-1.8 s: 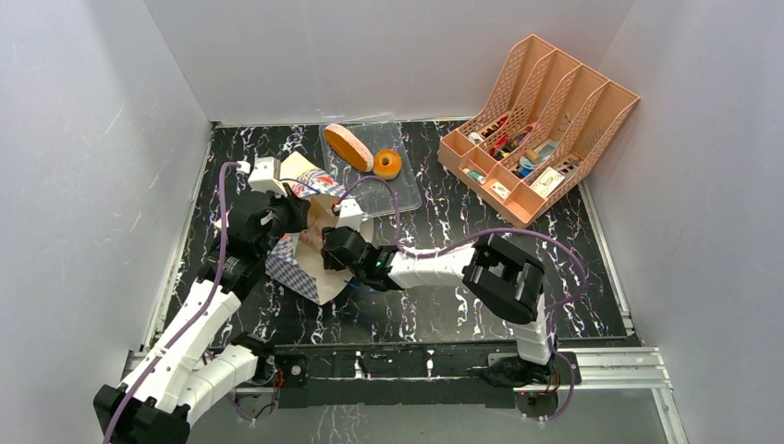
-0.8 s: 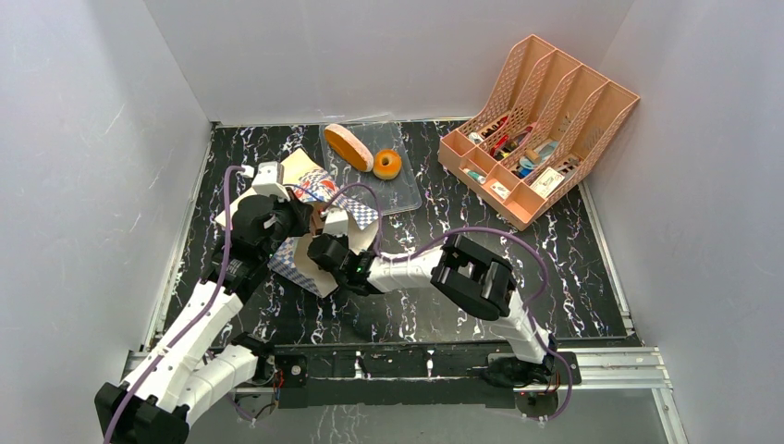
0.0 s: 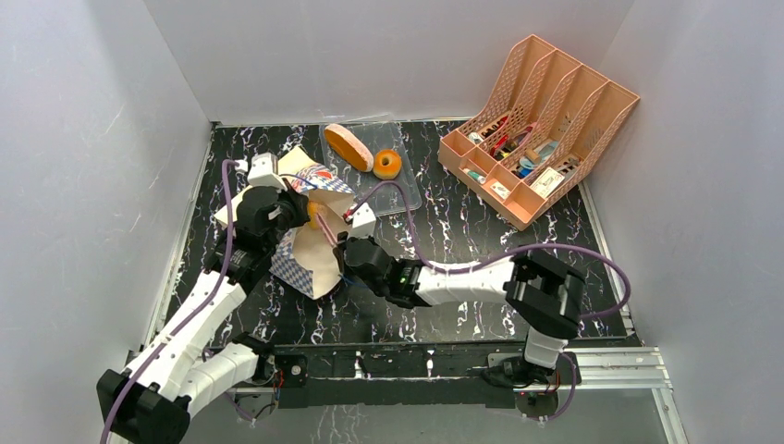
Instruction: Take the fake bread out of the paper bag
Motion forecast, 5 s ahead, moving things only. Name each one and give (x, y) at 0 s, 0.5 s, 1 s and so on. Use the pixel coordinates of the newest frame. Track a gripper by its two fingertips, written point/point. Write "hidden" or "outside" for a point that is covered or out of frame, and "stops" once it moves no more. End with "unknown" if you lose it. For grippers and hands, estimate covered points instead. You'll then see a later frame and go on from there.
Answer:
pink tongs: (328, 231) (334, 237) (338, 242) (338, 243) (337, 240) (329, 237) hidden hidden hidden hidden (328, 240)
robot's left gripper: (304, 197)/(304, 197) (304, 194)/(304, 194) (303, 192)/(303, 192) (304, 192)/(304, 192) (307, 193)/(307, 193) (314, 193)/(314, 193) (315, 196)/(315, 196) (317, 198)/(317, 198) (321, 200)/(321, 200) stops
robot's right gripper: (336, 250)/(338, 249) (340, 253)/(342, 252) (350, 262)/(353, 261) (351, 258)/(359, 255) (345, 254)/(354, 252) (335, 246)/(346, 245) (328, 245)/(340, 242) (334, 246)/(349, 238) (336, 255)/(349, 245) (334, 258)/(344, 250) (335, 253)/(337, 251)

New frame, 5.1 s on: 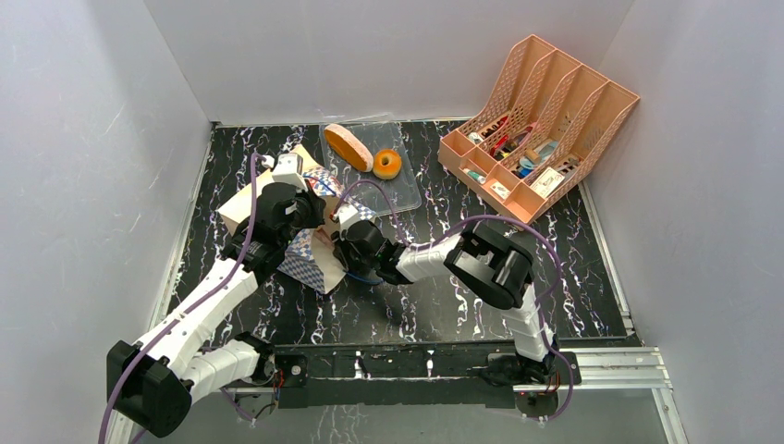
oval orange bun: (317, 222) (316, 223) (317, 217) (332, 204) (358, 184) (374, 159) (379, 131) (380, 125) (382, 129) (380, 133) (375, 136)
pink tongs: (328, 240) (328, 243) (331, 239) (348, 228) (371, 211) (382, 182) (381, 145) stops
robot's left gripper: (325, 201)/(325, 201) (319, 200)/(319, 200) (311, 199)/(311, 199) (292, 189)/(292, 189) (286, 188)/(286, 188) stops
robot's right gripper: (335, 252)/(338, 250) (340, 257)/(342, 254) (340, 251)/(343, 249) (361, 243)/(364, 240) (383, 228)/(387, 227) (389, 193)/(392, 192) (384, 149)/(388, 148) (384, 157)/(389, 156) (382, 158)/(389, 157) stops

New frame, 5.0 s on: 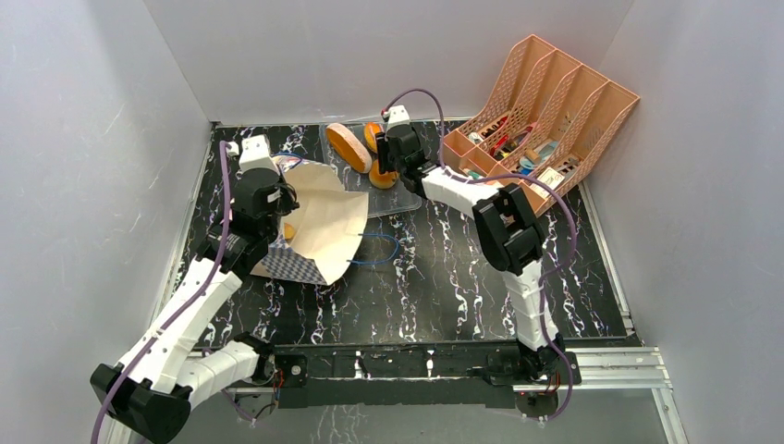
checkered paper bag: (293, 222) (297, 227) (294, 231) (298, 237) (300, 244) (300, 247) (300, 246) stops
golden bagel: (285, 231) (288, 236) (288, 239) (288, 244) (285, 255) (283, 264) stops
brown bread piece: hidden (285, 251) hidden (282, 264) (281, 268) stops
pink tongs: (381, 139) (390, 148) (358, 213) (327, 258) (304, 270) (292, 268) (291, 266) (289, 267) (287, 266) (287, 263) (288, 259)
robot's left gripper: (282, 186)/(282, 186) (288, 194)/(288, 194) (299, 204)/(299, 204) (293, 210)/(293, 210) (289, 216)/(289, 216) (289, 216)/(289, 216) (289, 217)/(289, 217) (288, 216)/(288, 216) (289, 216)/(289, 216) (288, 216)/(288, 216) (280, 212)/(280, 212)
robot's right gripper: (380, 154)/(387, 152) (393, 170)/(402, 167) (363, 242)/(372, 237) (341, 296)/(348, 289) (312, 289)/(318, 283) (309, 282)/(315, 275) (312, 281)/(319, 273) (312, 279)/(320, 270) (312, 278)/(320, 269) (316, 272)/(316, 271) (319, 265)/(320, 264)

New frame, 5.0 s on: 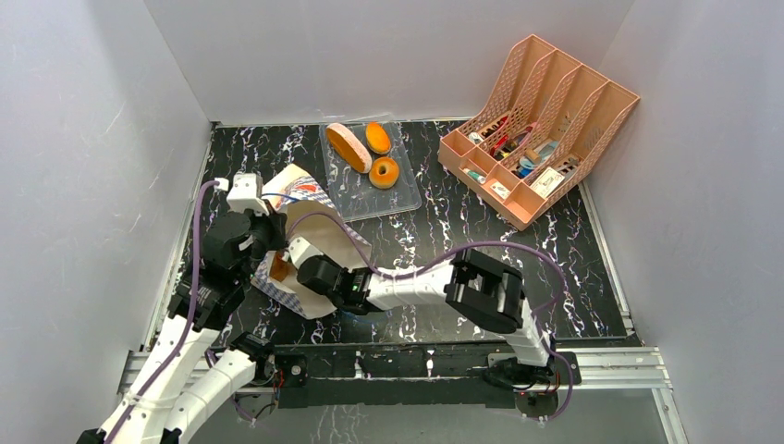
checkered paper bag: (296, 242) (283, 237) (272, 230) (265, 226) (269, 229) (273, 232) (274, 234) (275, 234) (280, 237) (285, 239) (289, 240)
golden bagel: (279, 264) (294, 240) (322, 207) (346, 177) (355, 160) (344, 159) (339, 160) (337, 165) (337, 169) stops
pink tongs: (288, 259) (308, 243) (337, 224) (361, 202) (362, 180) (349, 177) (344, 178) (349, 185) (363, 185) (377, 184) (361, 208)
robot's left gripper: (284, 215)/(284, 215) (275, 209)/(275, 209) (264, 205)/(264, 205) (261, 203)/(261, 203) (265, 204)/(265, 204) (269, 206)/(269, 206) (271, 206)/(271, 206) (272, 206)/(272, 206) (272, 207)/(272, 207) (272, 208)/(272, 208) (289, 213)/(289, 213)
robot's right gripper: (319, 270)/(320, 269) (326, 263)/(327, 262) (357, 249)/(358, 248) (387, 220)/(389, 220) (366, 202)/(367, 201) (355, 188)/(356, 188) (355, 195)/(361, 192) (356, 199)/(364, 195) (364, 205)/(373, 202) (377, 212)/(383, 210) (385, 204)/(390, 202)

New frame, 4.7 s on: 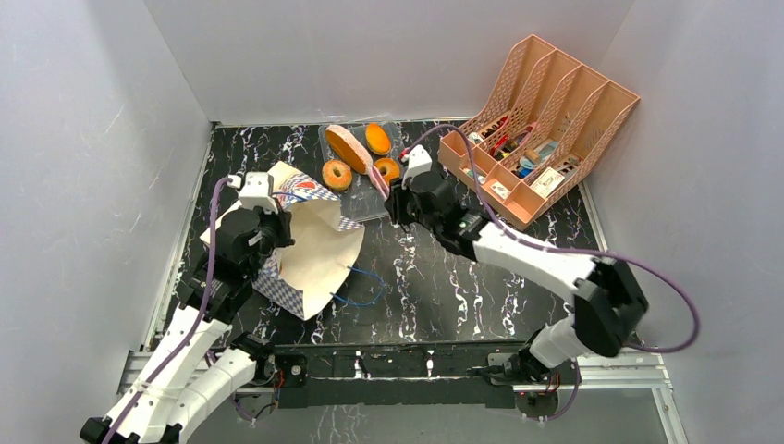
pink tongs: (379, 182) (348, 226) (318, 270) (302, 276) (289, 274) (286, 272) (284, 270) hidden hidden hidden hidden
robot's left gripper: (289, 213)/(289, 213) (297, 217)/(297, 217) (297, 221)/(297, 221) (294, 226)/(294, 226) (287, 224)/(287, 224) (287, 222)/(287, 222) (289, 220)/(289, 220) (277, 223)/(277, 223) (292, 220)/(292, 220) (311, 204)/(311, 204) (310, 205)/(310, 205)
robot's right gripper: (385, 204)/(391, 202) (354, 281)/(358, 278) (334, 299)/(337, 296) (309, 292)/(313, 288) (300, 293)/(306, 286) (301, 292)/(306, 286) (293, 300)/(298, 296) (291, 301)/(296, 300) (286, 302)/(290, 302) (286, 295)/(290, 296) (274, 285)/(278, 287)

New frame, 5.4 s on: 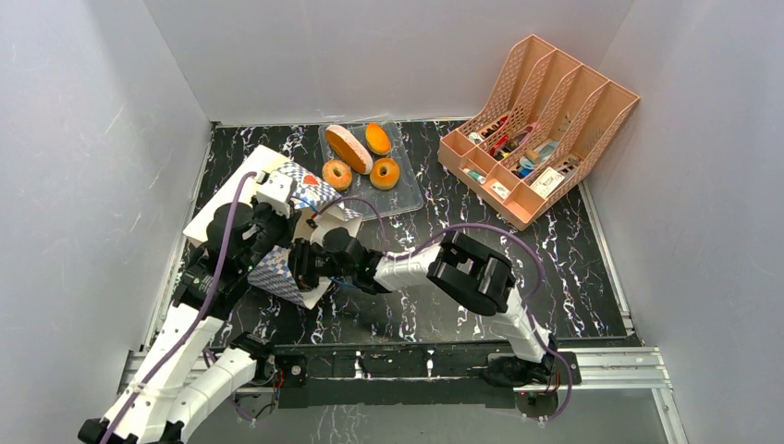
checkered paper bag: (274, 224) (282, 228) (290, 231) (298, 234) (300, 234) (300, 232) (276, 220) (270, 211) (269, 207) stops
robot's left gripper: (301, 211)/(301, 211) (297, 215)/(297, 215) (295, 213)/(295, 213) (295, 214)/(295, 214) (292, 217)/(313, 222) (297, 222)/(327, 227) (282, 236)/(316, 237) (247, 251)/(283, 239) (242, 263)/(275, 244) (257, 285)/(279, 256) (256, 267)/(273, 241)
robot's right gripper: (268, 284)/(273, 287) (267, 288)/(267, 288) (305, 274)/(305, 274) (328, 276)/(329, 276) (321, 289)/(322, 289) (308, 284)/(309, 284) (294, 273)/(294, 273) (266, 237)/(266, 238) (275, 226)/(276, 226) (279, 230)/(279, 231) (285, 238)/(286, 239)

